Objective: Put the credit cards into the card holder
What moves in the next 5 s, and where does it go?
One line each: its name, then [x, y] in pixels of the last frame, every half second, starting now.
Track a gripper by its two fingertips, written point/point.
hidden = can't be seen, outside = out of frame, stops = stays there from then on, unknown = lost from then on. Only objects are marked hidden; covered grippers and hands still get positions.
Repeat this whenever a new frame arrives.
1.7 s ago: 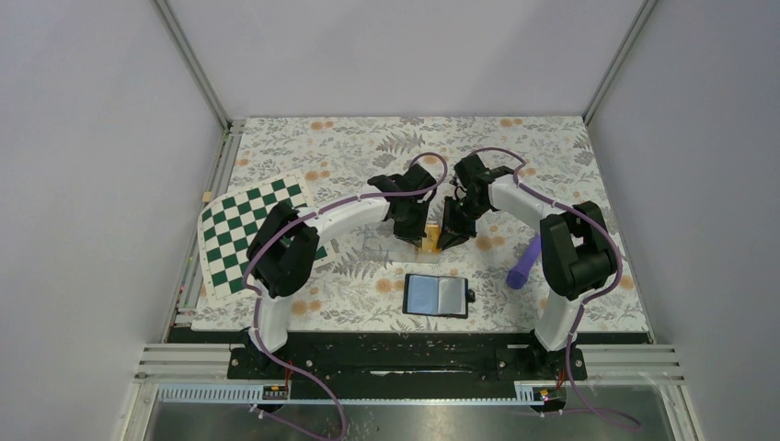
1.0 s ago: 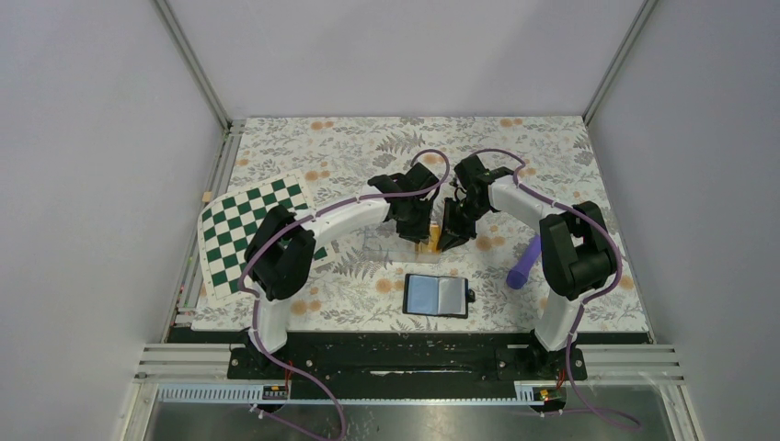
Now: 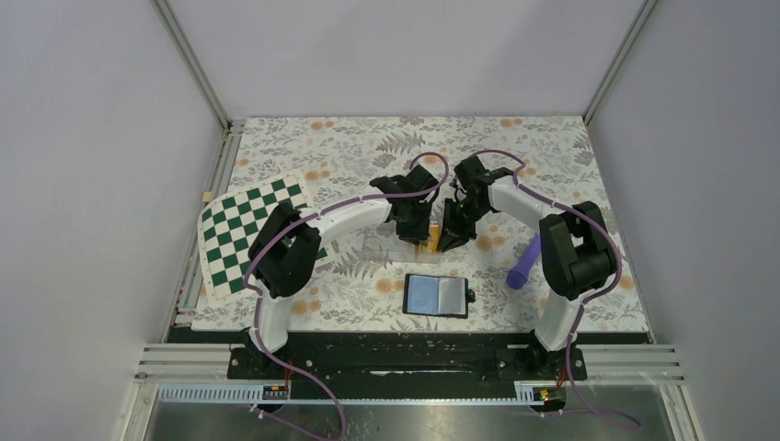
gold credit card: [428, 238] [430, 238] [430, 238] [430, 238] [430, 238] [430, 238] [430, 237] [416, 230] [404, 225] [408, 233] [413, 241]
robot's left gripper: [419, 243]/[425, 244] [423, 241]/[423, 241] [427, 236]/[427, 236] [436, 233]/[439, 233] [438, 233]/[443, 233] [424, 243]/[427, 243] [433, 242]/[433, 242] [424, 224]/[425, 224] [400, 239]/[400, 239] [409, 250]/[409, 250] [408, 253]/[411, 251]
robot's right gripper: [438, 249]/[441, 250] [439, 250]/[442, 251] [439, 250]/[442, 251] [440, 252]/[443, 253] [440, 252]/[443, 252] [440, 251]/[443, 252] [440, 251]/[443, 252] [432, 223]/[453, 228] [430, 237]/[448, 241] [422, 240]/[424, 246] [415, 242]/[415, 242]

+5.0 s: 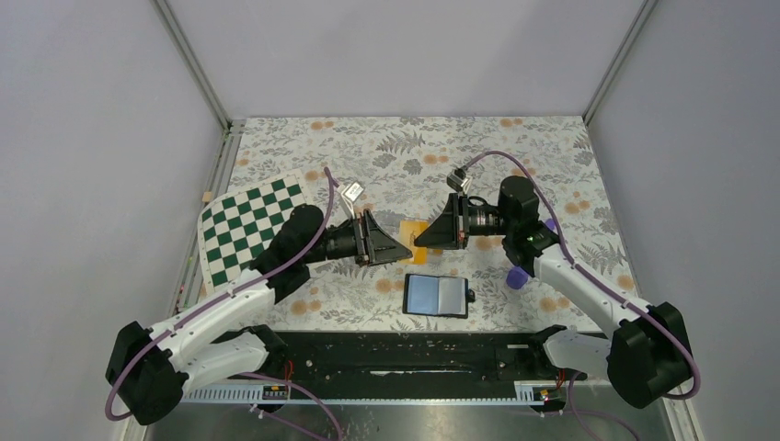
gold credit card: [413, 241] [431, 264] [442, 279] [445, 279] [447, 281] [451, 287] [447, 284] [447, 280] [446, 288] [445, 296] [444, 297]
robot's left gripper: [407, 254]/[411, 251] [393, 282]/[402, 277] [388, 297]/[395, 295] [394, 296]/[400, 294] [402, 299]/[406, 298] [403, 299]/[404, 299] [404, 300]/[404, 300] [406, 302]/[406, 302] stops
robot's right gripper: [414, 242]/[414, 242] [434, 264]/[434, 264] [447, 286]/[447, 286] [446, 275]/[446, 275] [446, 282]/[446, 282] [451, 286]/[451, 286] [447, 283]/[447, 283] [448, 279]/[448, 279] [449, 288]/[449, 288] [444, 296]/[444, 296] [442, 298]/[442, 298]

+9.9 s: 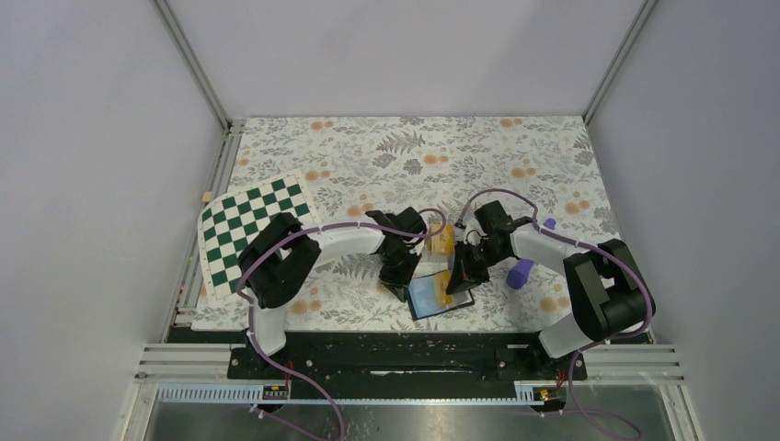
gold credit card: [444, 289] [448, 290] [451, 291] [443, 290] [442, 290] [437, 291] [432, 290] stops
robot's left gripper: [404, 299]/[404, 299] [408, 290]/[409, 291] [409, 289]/[410, 289] [409, 289]/[410, 289] [409, 289]/[410, 290] [411, 291]/[412, 291] [408, 291]/[411, 292] [402, 283]/[414, 286] [414, 292]/[423, 292] stops
robot's right gripper: [448, 292]/[448, 292] [449, 290]/[449, 290] [453, 296]/[453, 296] [446, 294]/[446, 294] [447, 292]/[451, 294] [437, 295]/[445, 298] [428, 291]/[442, 296] [433, 288]/[447, 292] [436, 292]/[443, 294] stops

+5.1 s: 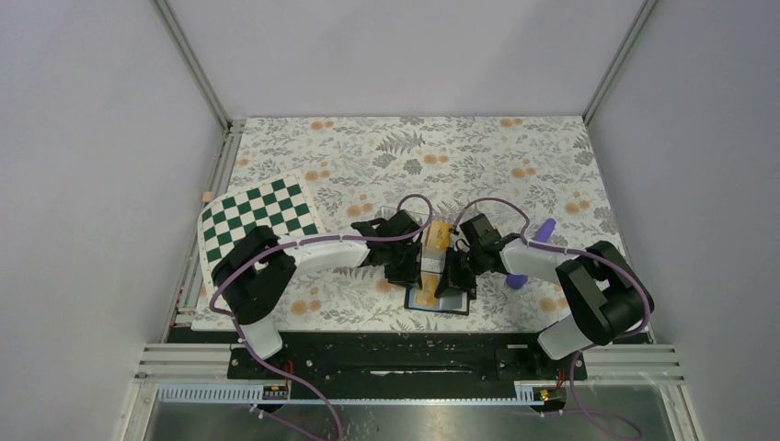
gold credit card: [428, 290] [428, 290] [427, 290] [423, 289] [419, 289] [415, 289] [408, 290] stops
black card holder with clear sleeves: [438, 292] [438, 292] [436, 292] [430, 291] [424, 290] [416, 290] [404, 290] [395, 290] stops
robot's left gripper: [413, 286]/[420, 286] [414, 287]/[421, 288] [414, 288]/[422, 288] [425, 285]/[431, 285] [424, 291]/[425, 291] [398, 287]/[398, 287] [404, 290]/[415, 291] [421, 296]/[431, 297] [417, 233]/[425, 230] [422, 230]/[429, 228] [428, 238]/[432, 237]
robot's right gripper: [436, 295]/[436, 295] [436, 295]/[436, 295] [436, 295]/[436, 295] [436, 295]/[436, 295] [430, 290]/[436, 292] [432, 286]/[446, 290] [435, 288]/[449, 292] [438, 284]/[454, 289] [439, 247]/[457, 255] [445, 244]/[458, 249] [448, 247]/[453, 249]

